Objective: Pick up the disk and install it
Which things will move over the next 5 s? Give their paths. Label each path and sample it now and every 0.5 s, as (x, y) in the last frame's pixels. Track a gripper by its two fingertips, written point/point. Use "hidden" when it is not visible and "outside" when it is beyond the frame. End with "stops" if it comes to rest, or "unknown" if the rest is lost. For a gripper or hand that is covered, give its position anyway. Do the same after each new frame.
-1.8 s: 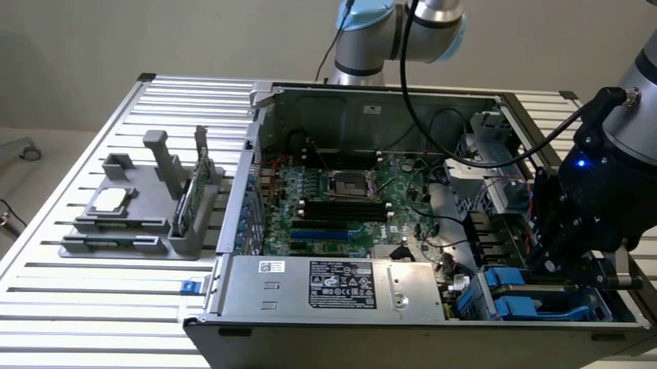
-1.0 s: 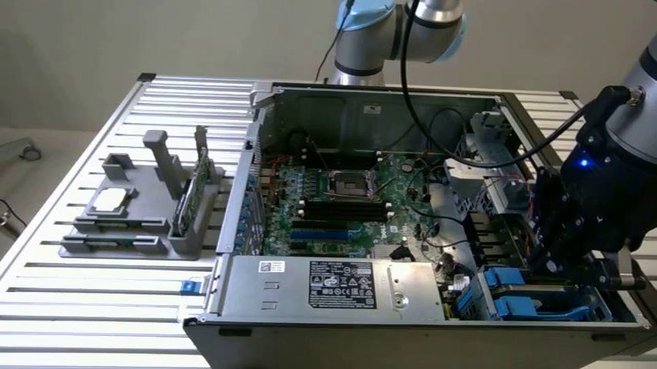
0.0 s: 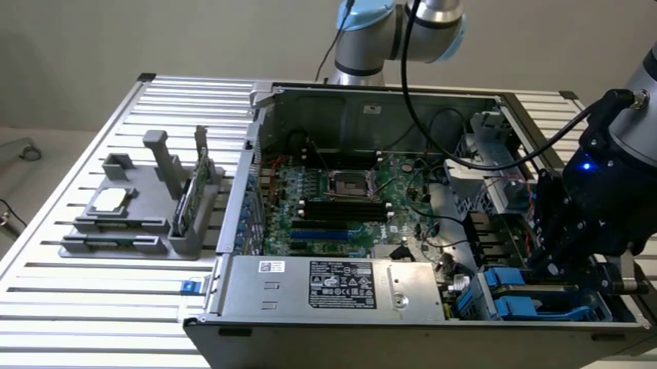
gripper: (535, 275)/(533, 270) (535, 274)/(533, 269) (535, 274)/(533, 269) (534, 274)/(532, 269) (534, 274)/(532, 269) (534, 275)/(532, 270) (533, 276)/(531, 271) (531, 277)/(529, 272) (529, 278)/(527, 273) (530, 282)/(525, 268) (536, 289)/(524, 259)

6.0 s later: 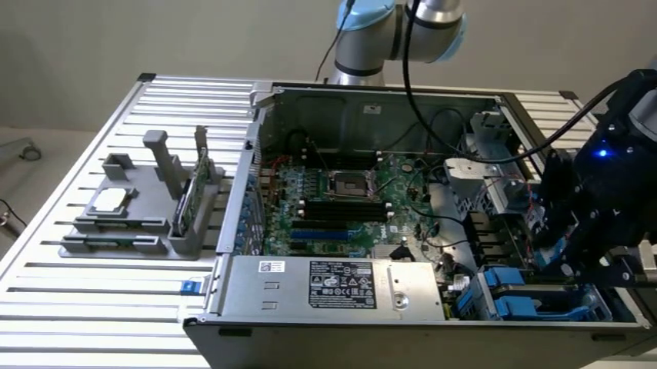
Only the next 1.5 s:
gripper: (547, 277)/(535, 247) (544, 260)/(539, 249) (533, 249)/(533, 248) (531, 247)/(531, 247)

